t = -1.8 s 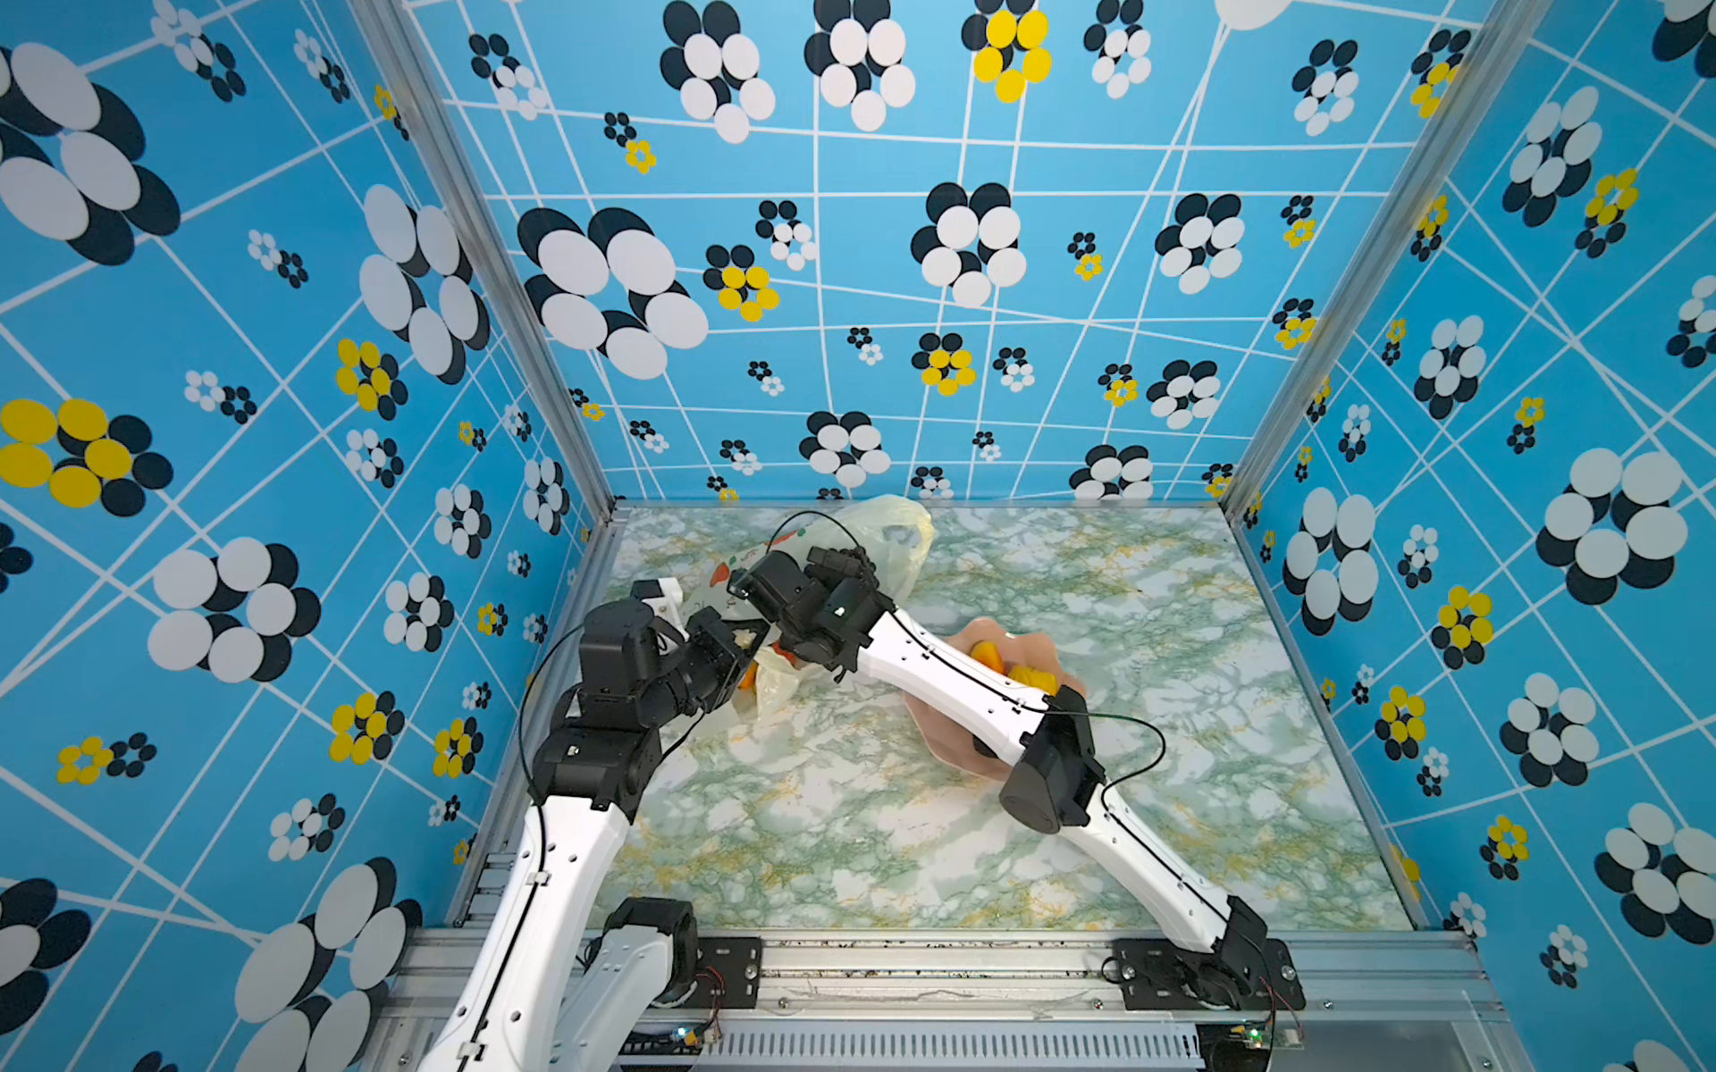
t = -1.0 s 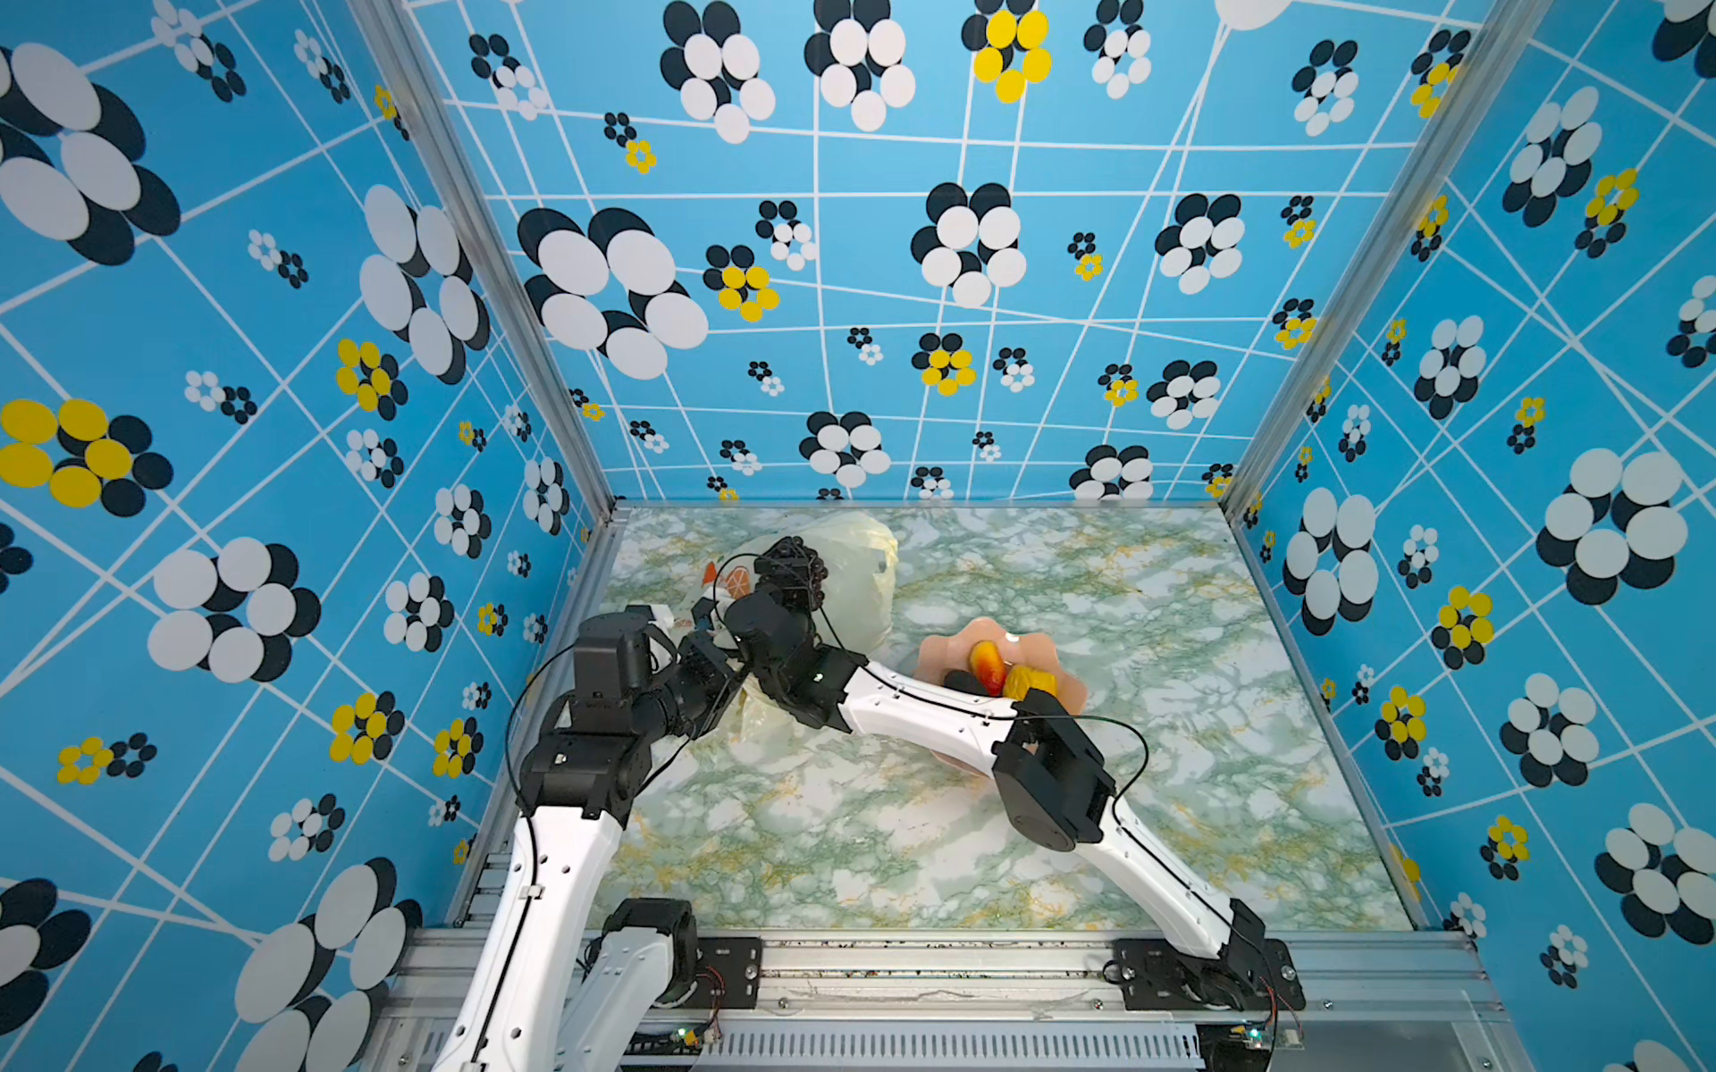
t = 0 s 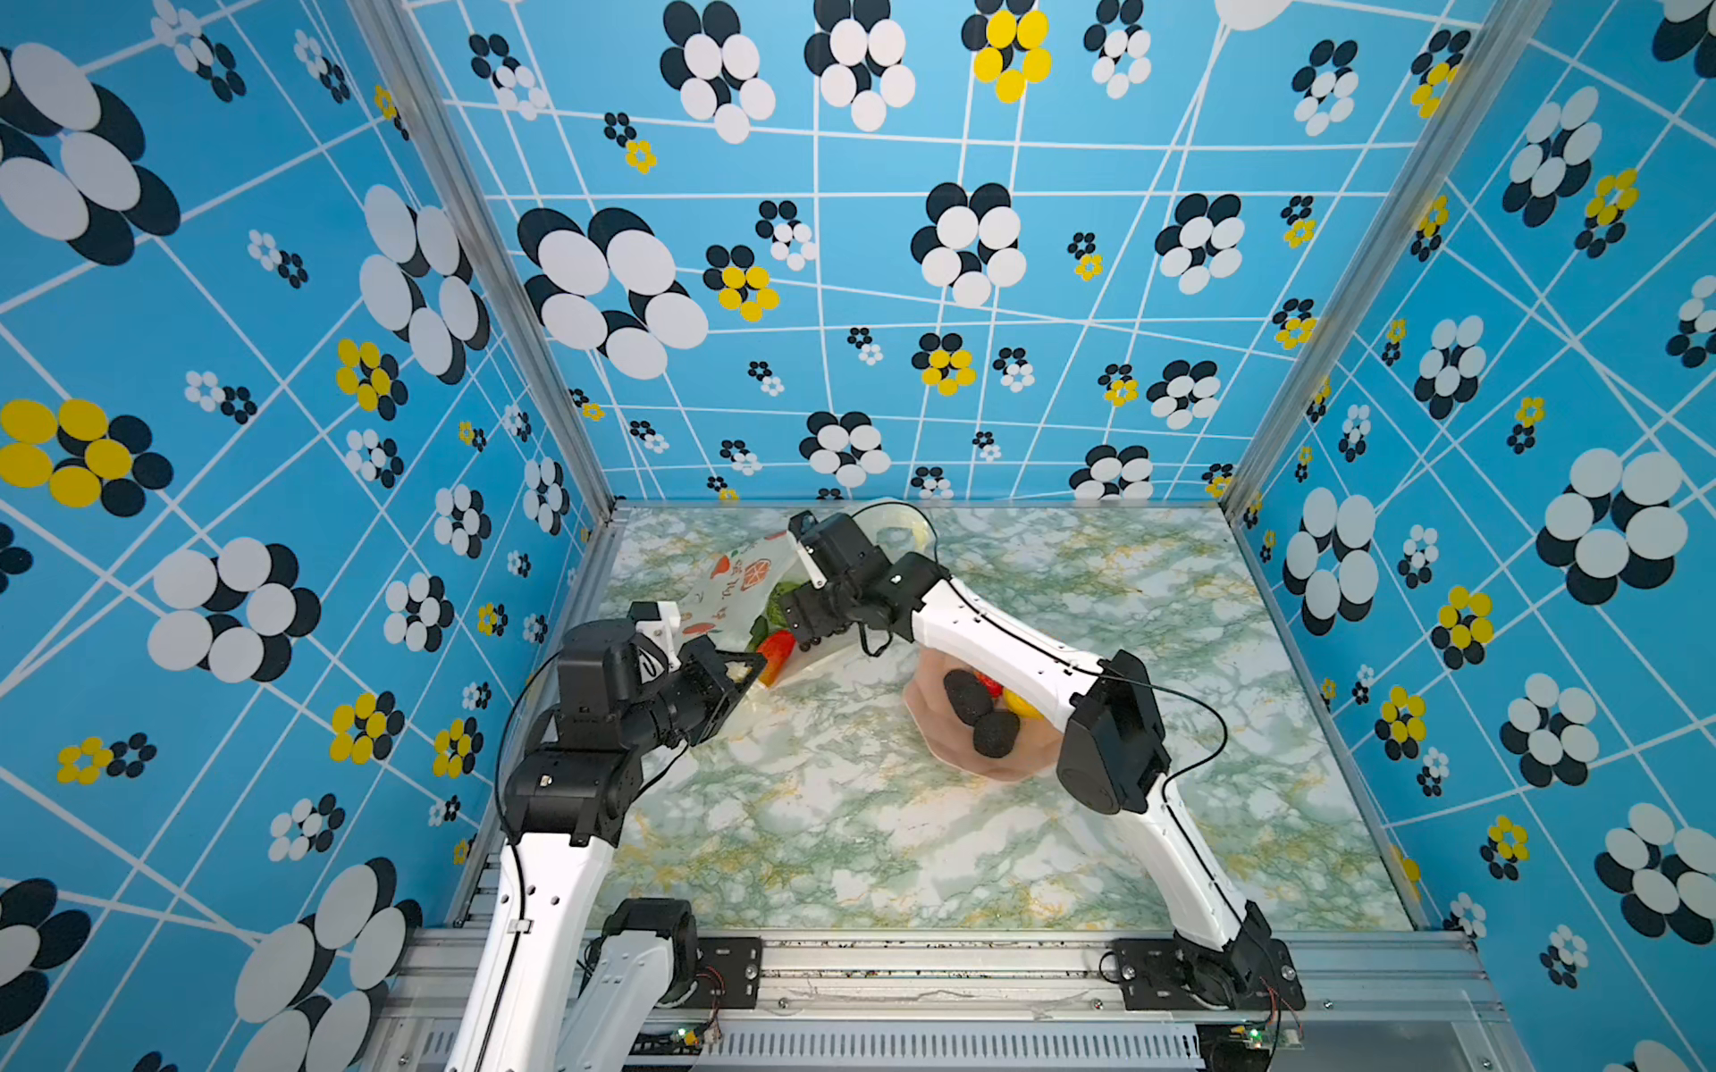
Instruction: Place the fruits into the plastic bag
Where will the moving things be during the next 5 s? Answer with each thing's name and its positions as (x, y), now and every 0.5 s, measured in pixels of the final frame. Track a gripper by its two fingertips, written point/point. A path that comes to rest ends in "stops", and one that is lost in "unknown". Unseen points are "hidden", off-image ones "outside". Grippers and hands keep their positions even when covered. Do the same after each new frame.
translucent plastic bag: (799, 616) (796, 635) (795, 639) (793, 640) (792, 636) (796, 615) (811, 628) (828, 644) stops
dark purple grape bunch: (812, 616) (831, 675) (827, 683) (828, 682) (827, 672) (819, 628) (813, 644) (836, 665) stops
green fruit: (780, 614) (796, 616) (796, 616) (796, 616) (796, 616) hidden (836, 623) (845, 638) stops
left gripper: (759, 657)/(761, 662) (756, 662)/(759, 667) (756, 658)/(759, 663) (756, 656)/(759, 661) (751, 641)/(754, 646) (729, 574)/(731, 579) (741, 593)/(744, 598) (759, 620)/(762, 626) (762, 613)/(765, 619) (766, 614)/(769, 620) (776, 627)/(778, 632)
right gripper: (786, 622)/(802, 635) (759, 590)/(764, 630) (794, 602)/(798, 642) (846, 614)/(848, 654) (889, 604)/(889, 643) (894, 503)/(894, 536) (908, 522)/(905, 558) (938, 569)/(935, 608) (1026, 604)/(1038, 646) (1030, 646)/(1045, 680) (1011, 678)/(1062, 689)

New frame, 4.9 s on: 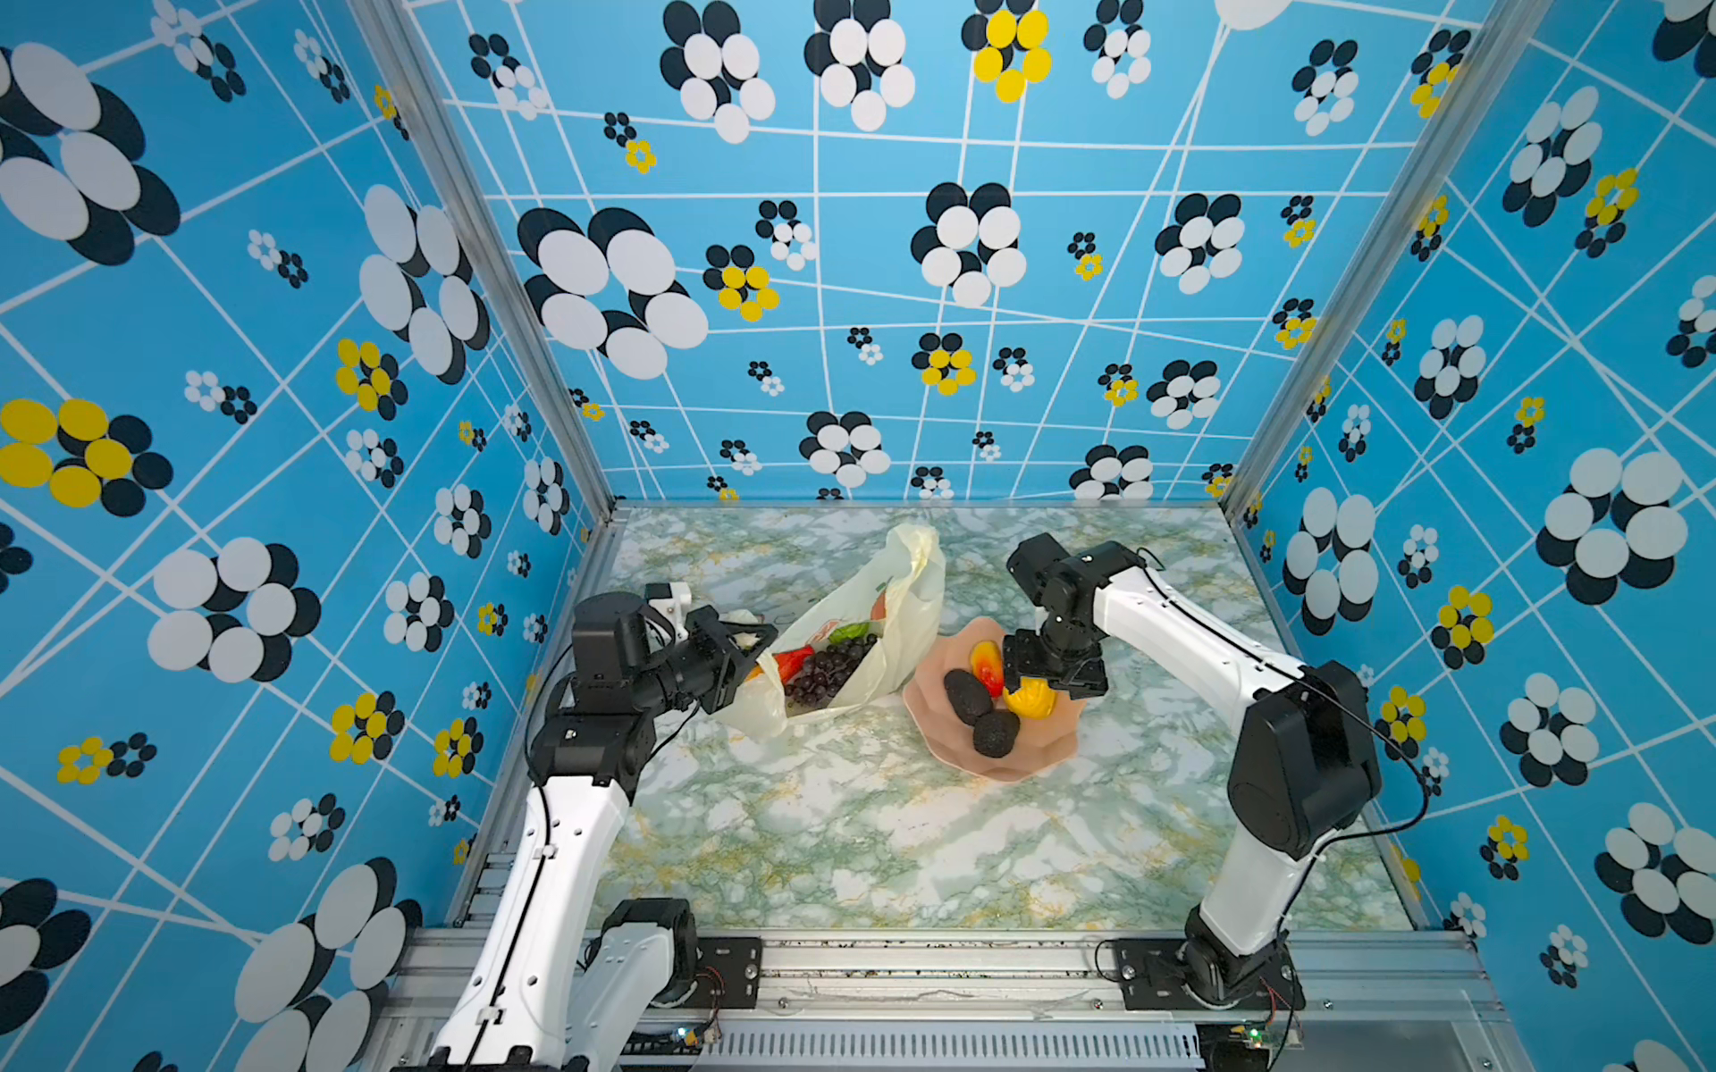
yellow fruit: (1030, 691) (1031, 692) (1032, 693) (1032, 694) (1046, 675) (1054, 635) (1011, 519) (881, 530) (865, 620) (847, 651) (820, 665)
left gripper: (775, 627)/(778, 632) (780, 627)/(781, 632) (785, 627)/(785, 632) (788, 627)/(788, 632) (794, 630)/(794, 635) (799, 630)/(799, 635) stops
right gripper: (1011, 678)/(1062, 689) (1011, 678)/(1061, 689) (1011, 678)/(1060, 689) (1011, 678)/(1059, 689) (1024, 659)/(1070, 670) (1038, 616)/(1075, 646) (1000, 498)/(1033, 543) (865, 509)/(902, 544) (845, 605)/(886, 618) (828, 635)/(868, 651) (804, 646)/(839, 670)

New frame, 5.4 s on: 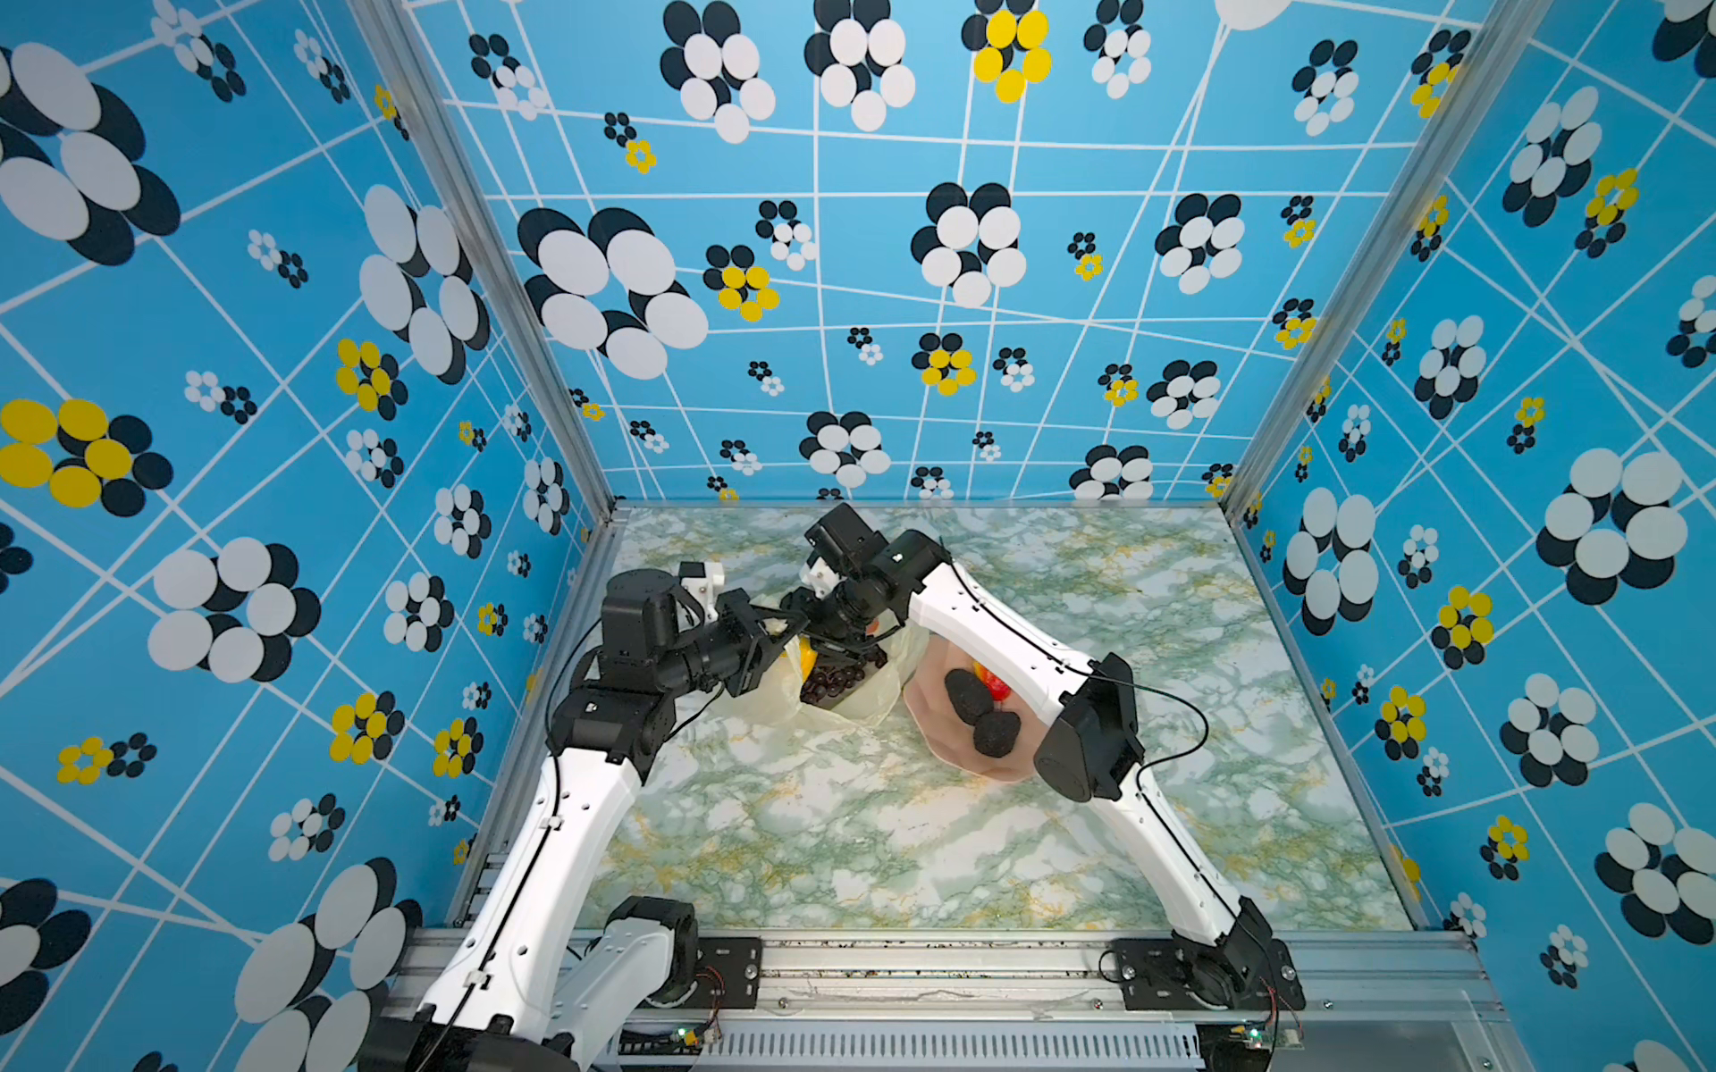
right gripper: (796, 638)/(826, 667) (786, 627)/(815, 662) (787, 620)/(817, 660) (807, 616)/(832, 647) (825, 606)/(859, 631) (788, 576)/(831, 600) (885, 513)/(922, 544) (998, 539)/(1038, 574) (1012, 672)/(1060, 702) (984, 702)/(1038, 734) (966, 707)/(1028, 734)

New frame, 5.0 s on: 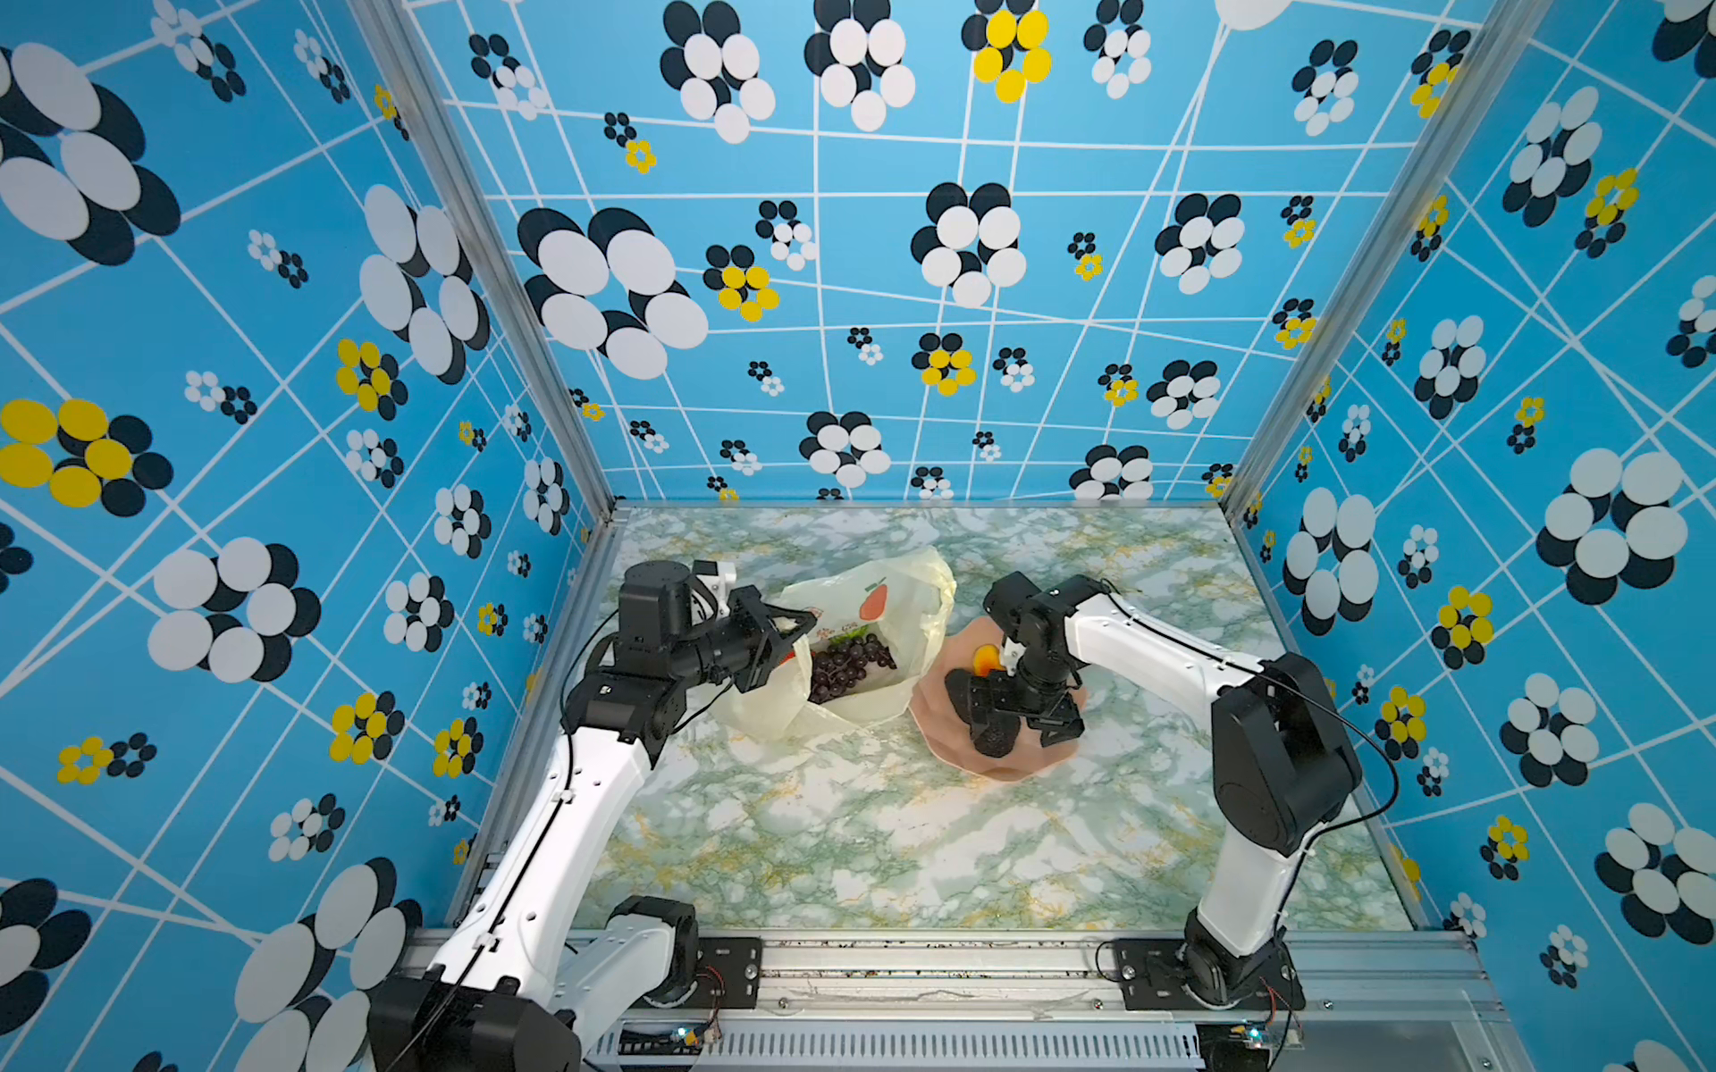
dark avocado: (995, 732) (995, 732) (995, 731) (998, 727) (1013, 694) (1004, 584) (910, 534) (868, 616) (841, 667) (834, 674) (834, 687)
right gripper: (965, 708)/(1027, 734) (965, 714)/(1023, 732) (973, 721)/(1019, 729) (977, 716)/(1022, 724) (994, 685)/(1034, 696) (987, 571)/(1017, 599) (899, 518)/(921, 555) (853, 605)/(881, 633) (825, 656)/(854, 682) stops

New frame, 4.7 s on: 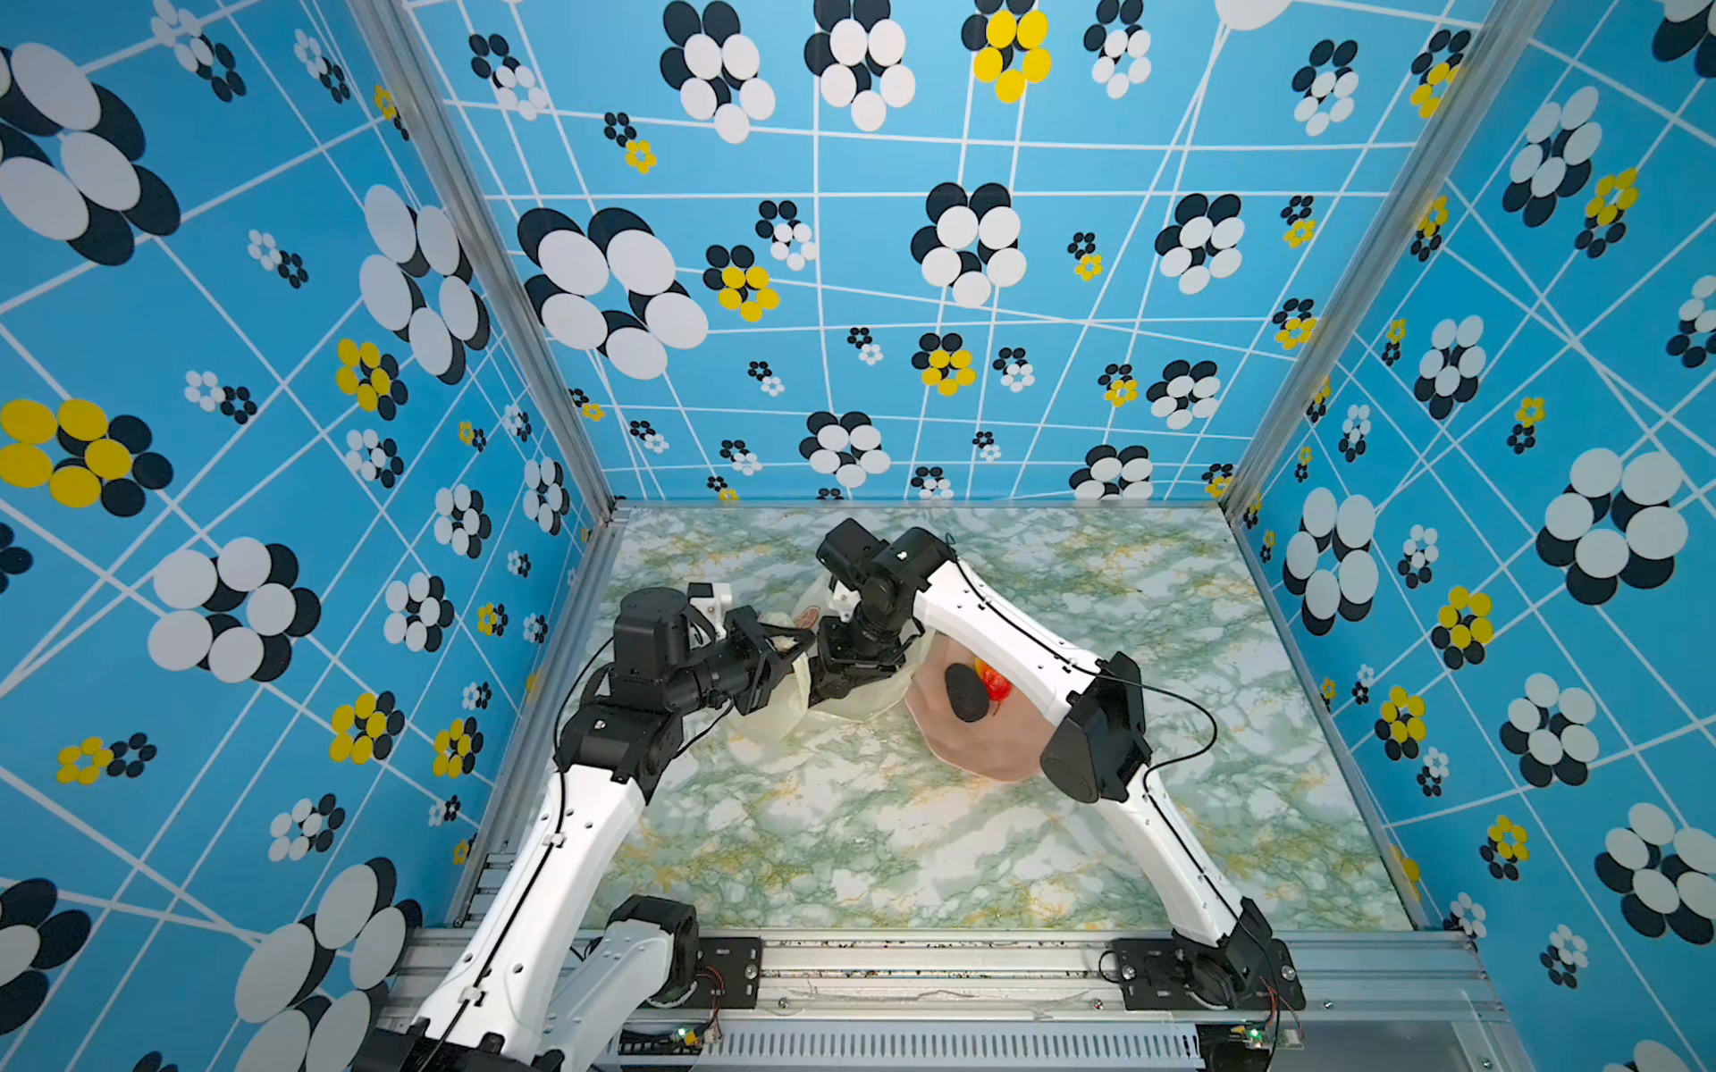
dark avocado: (834, 673) (834, 694) (842, 702) stops
right gripper: (815, 657)/(845, 686) (818, 646)/(858, 673) (807, 614)/(847, 635) (824, 564)/(861, 583) (879, 507)/(907, 524) (971, 498)/(1003, 528) (991, 530)/(1012, 568) (1014, 565)/(1034, 608) (1046, 614)/(1107, 646) (1026, 633)/(1083, 673) (1009, 650)/(1061, 695)

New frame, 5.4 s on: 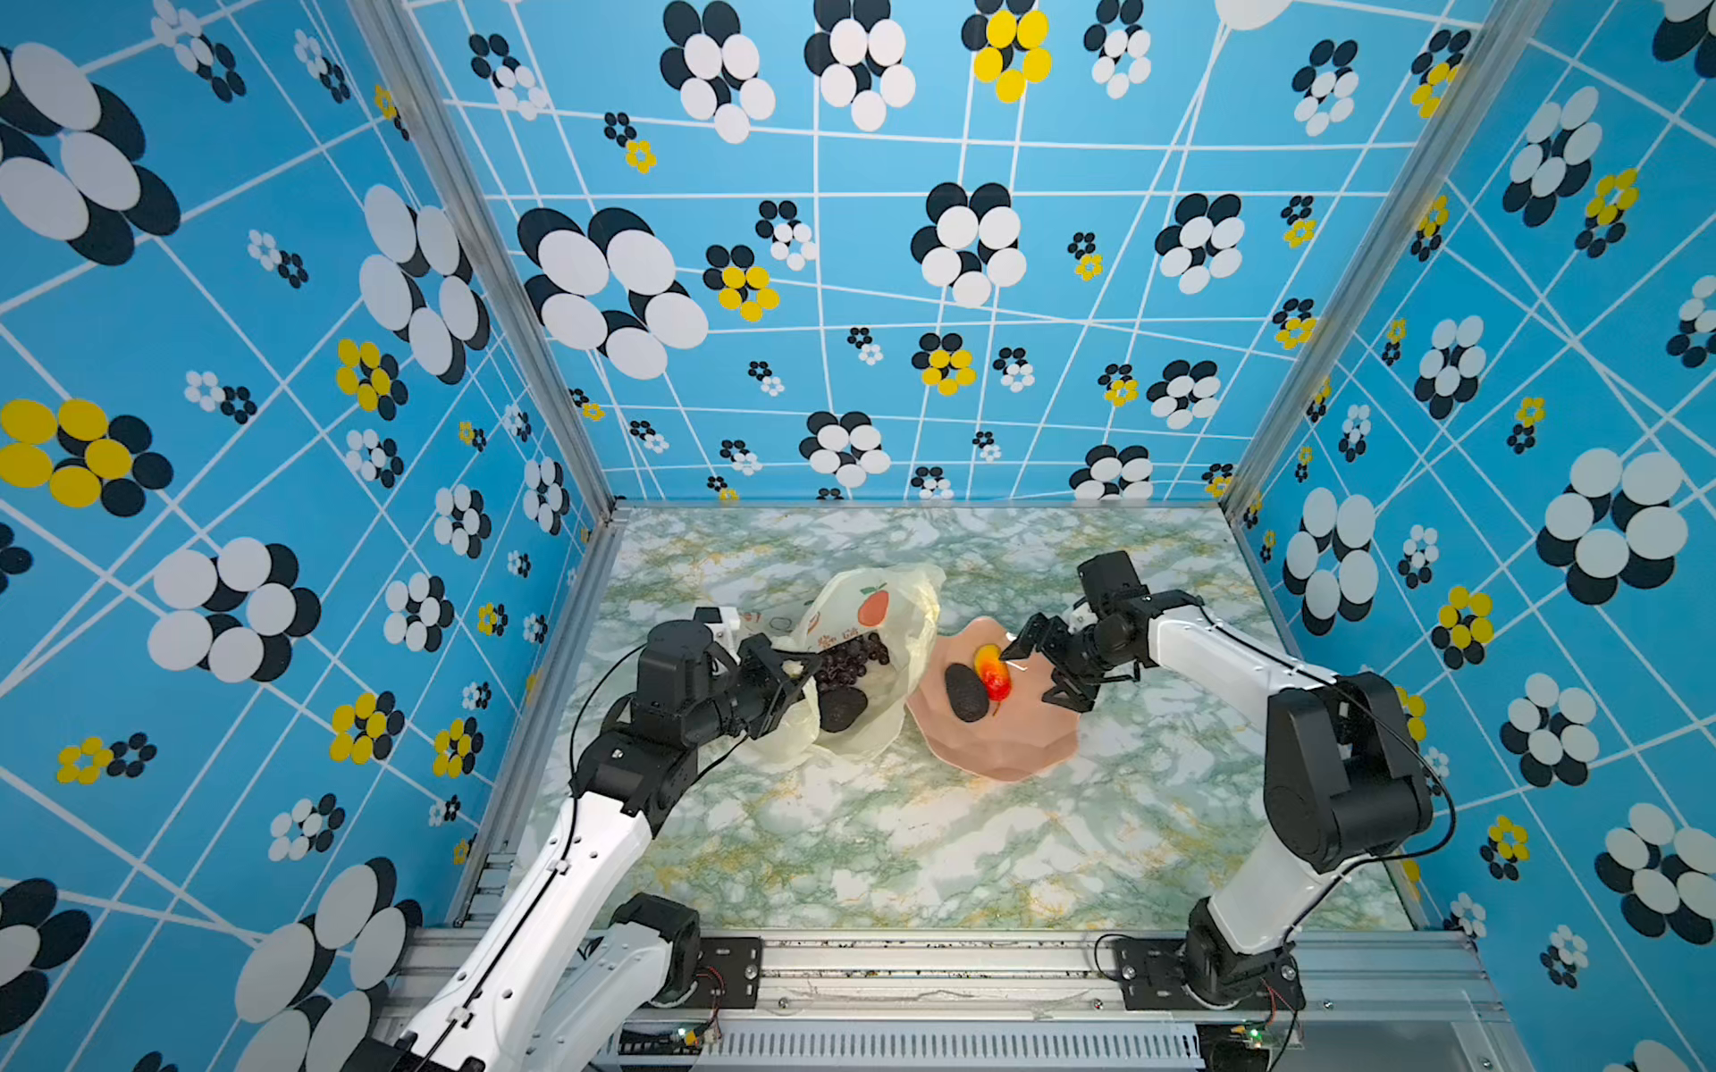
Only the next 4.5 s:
red-yellow mango: (992, 673) (992, 673) (995, 672) (998, 671) (999, 670) (999, 672) (1000, 676) (1002, 678) (1013, 668) (1022, 638)
left gripper: (820, 654)/(820, 659) (812, 657)/(812, 662) (807, 658)/(807, 663) (802, 659)/(802, 664) (798, 660)/(798, 665) (790, 664)/(790, 669) (786, 669)/(786, 674) (786, 673)/(786, 678) (786, 669)/(786, 675) (786, 657)/(786, 662)
right gripper: (1000, 654)/(1048, 697) (995, 657)/(1035, 697) (990, 659)/(1029, 694) (984, 661)/(1023, 691) (981, 661)/(1020, 687) (982, 662)/(1022, 682) (984, 668)/(1022, 682) (986, 669)/(1024, 683) (997, 659)/(1034, 677) (1008, 624)/(1043, 651)

